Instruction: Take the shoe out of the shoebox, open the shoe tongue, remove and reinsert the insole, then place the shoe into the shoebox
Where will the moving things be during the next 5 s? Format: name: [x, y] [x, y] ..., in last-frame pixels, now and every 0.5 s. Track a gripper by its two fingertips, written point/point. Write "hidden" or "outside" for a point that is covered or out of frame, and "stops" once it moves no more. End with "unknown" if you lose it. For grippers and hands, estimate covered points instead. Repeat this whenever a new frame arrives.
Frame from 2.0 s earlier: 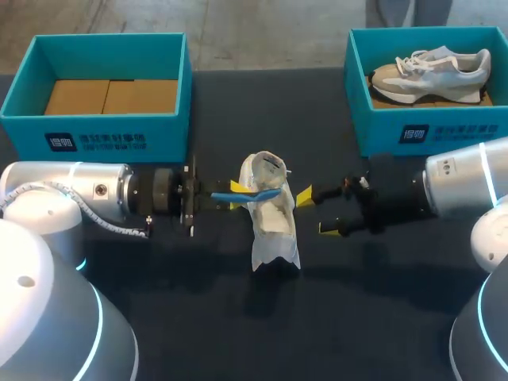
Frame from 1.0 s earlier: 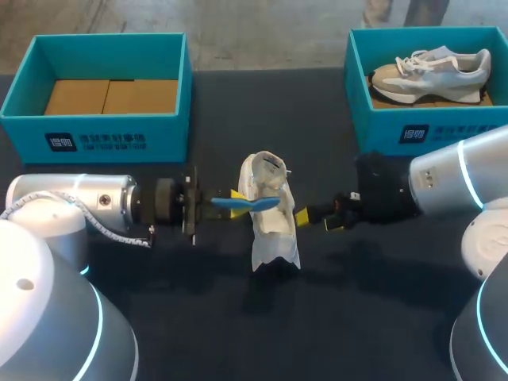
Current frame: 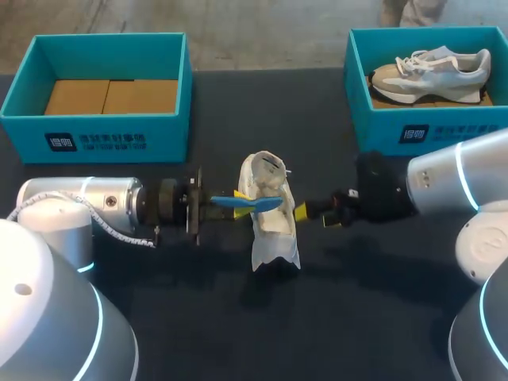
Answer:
blue and black insole: [250, 206] [253, 206] [256, 206] [258, 207] [258, 208] [259, 208] [261, 207] [267, 206] [270, 210] [271, 214] [272, 216]
robot's left gripper: [254, 204]/[254, 207] [258, 202]/[258, 205] [260, 206]/[260, 208] [262, 204]/[262, 206] [260, 205]/[260, 208] [261, 209]/[261, 211] [263, 206]/[263, 209] [270, 204]/[270, 206] [272, 208]/[272, 210] [272, 210]/[272, 213] [272, 212]/[272, 215]
robot's right gripper: [297, 216]/[323, 222] [306, 220]/[332, 225] [312, 223]/[337, 228] [313, 225]/[338, 229] [313, 225]/[338, 228] [321, 230]/[343, 231] [321, 234]/[343, 233] stops

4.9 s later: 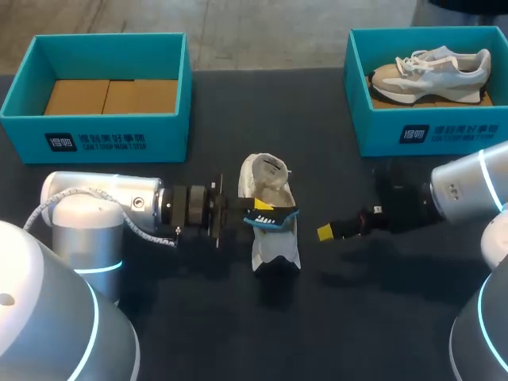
robot's left gripper: [272, 212]/[272, 214] [271, 213]/[271, 215] [272, 213]/[271, 216] [273, 201]/[272, 222] [271, 205]/[270, 221] [272, 215]/[272, 218] [271, 212]/[271, 214] [271, 214]/[271, 216] [271, 209]/[271, 218] [271, 207]/[271, 221] [272, 213]/[271, 216]
robot's right gripper: [320, 236]/[341, 234] [319, 236]/[339, 232] [311, 231]/[332, 227] [310, 232]/[331, 228] [313, 231]/[334, 228] [317, 228]/[338, 224] [318, 230]/[339, 226] stops

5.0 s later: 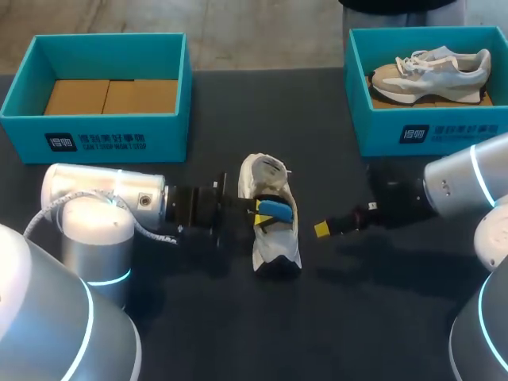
robot's left gripper: [272, 213]/[271, 216] [274, 209]/[273, 214] [279, 201]/[277, 219] [277, 213]/[277, 215] [278, 207]/[277, 213] [281, 199]/[279, 218] [279, 215]/[278, 218] [282, 204]/[281, 213] [281, 206]/[279, 218] [281, 217]/[280, 219] [284, 204]/[280, 220]
robot's right gripper: [317, 233]/[339, 229] [320, 233]/[342, 230] [322, 233]/[344, 230] [324, 234]/[346, 231] [325, 233]/[347, 231] [327, 231]/[349, 228] [330, 233]/[352, 230] [332, 234]/[354, 232] stops

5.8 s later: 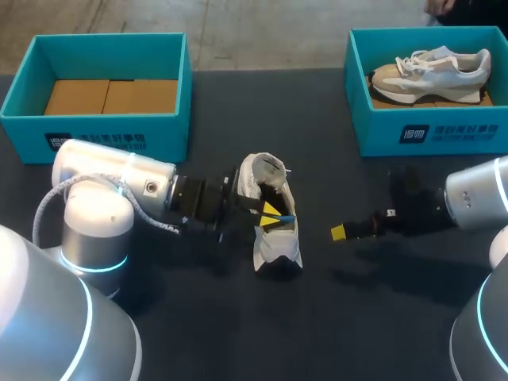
robot's left gripper: [279, 217]/[279, 219] [280, 215]/[279, 219] [283, 192]/[274, 228] [272, 201]/[267, 212] [264, 211]/[264, 211] [267, 212]/[266, 212] [271, 211]/[270, 211] [270, 206]/[270, 206] [267, 202]/[266, 202] [268, 199]/[267, 199] [270, 207]/[270, 207]
robot's right gripper: [334, 236]/[356, 234] [333, 237]/[355, 235] [333, 235]/[355, 233] [333, 233]/[355, 230] [347, 228]/[371, 224] [364, 219]/[388, 216] [382, 214]/[407, 210] [394, 209]/[417, 205] [406, 203]/[427, 199] [418, 200]/[440, 197] [421, 201]/[443, 198]

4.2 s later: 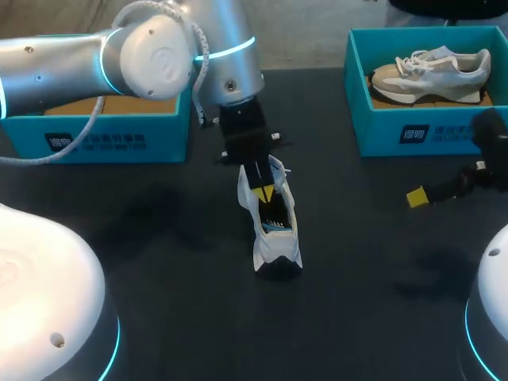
robot's left gripper: [266, 199]/[265, 199] [269, 202]/[268, 202] [271, 210]/[271, 210] [273, 218]/[273, 218] [272, 226]/[271, 226] [277, 224]/[276, 224] [275, 237]/[274, 237] [280, 232]/[280, 232] [277, 246]/[277, 246] [279, 234]/[278, 234] [277, 245]/[277, 245]
robot's right gripper: [410, 202]/[431, 198] [421, 198]/[442, 195] stops

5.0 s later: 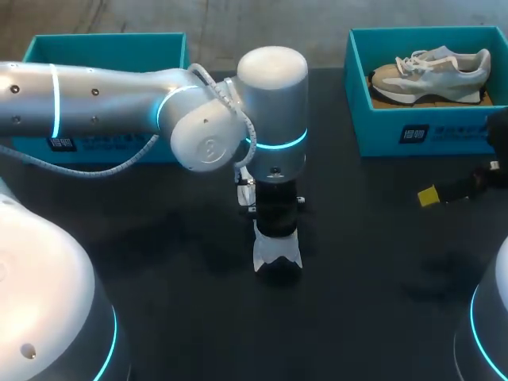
robot's left gripper: [277, 245]/[277, 245] [277, 222]/[276, 222] [270, 204]/[270, 204] [278, 202]/[261, 203] [288, 198]/[247, 201] [286, 190]/[245, 192] [285, 167]/[244, 170] [275, 155]/[252, 158] [272, 163]/[255, 164] [274, 182]/[257, 182] [275, 171]/[258, 172]

